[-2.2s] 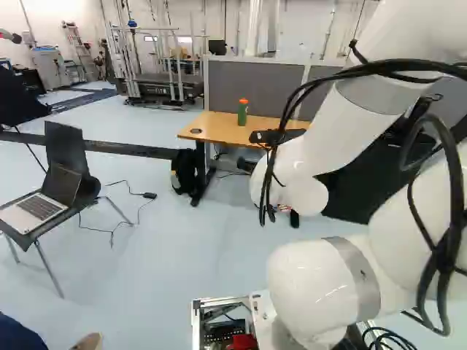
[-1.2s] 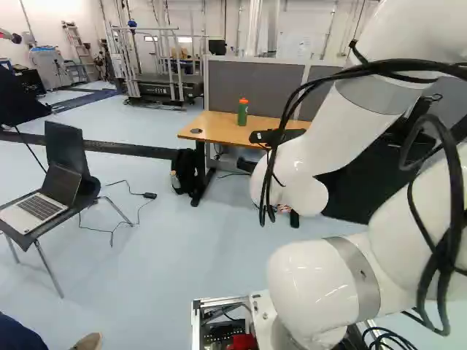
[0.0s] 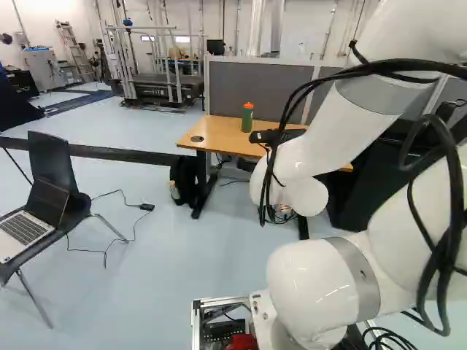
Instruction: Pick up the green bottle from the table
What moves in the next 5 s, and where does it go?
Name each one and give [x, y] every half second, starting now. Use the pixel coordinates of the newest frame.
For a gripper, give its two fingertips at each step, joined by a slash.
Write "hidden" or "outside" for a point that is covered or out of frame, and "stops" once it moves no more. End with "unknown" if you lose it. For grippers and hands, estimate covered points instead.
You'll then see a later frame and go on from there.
green bottle with orange cap: [247, 117] [251, 122] [252, 128] [252, 134] [252, 138] hidden hidden hidden [252, 139] stops
robot's right gripper: [239, 156]/[271, 155] [239, 156]/[271, 155] [239, 156]/[271, 155] [239, 156]/[271, 155] [238, 154]/[270, 154] [235, 148]/[265, 147] [233, 149]/[261, 148] [231, 148]/[258, 147] [232, 145]/[257, 144] [236, 143]/[260, 143] [239, 144]/[262, 144]

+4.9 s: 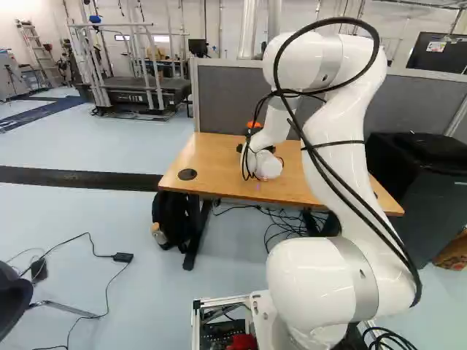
green bottle with orange cap: [252, 139] [255, 139] [257, 139] [261, 137] [265, 136] [267, 136] [267, 136] [265, 138] [263, 143] [262, 147] [262, 148]
robot's right gripper: [239, 144]/[262, 144] [243, 143]/[257, 143] [245, 143]/[256, 143] [247, 141]/[259, 141] [250, 138]/[263, 139] [253, 137]/[266, 138] [252, 138]/[266, 139] [250, 141]/[264, 141] [248, 148]/[262, 147] [246, 153]/[261, 153] [246, 155]/[261, 154]

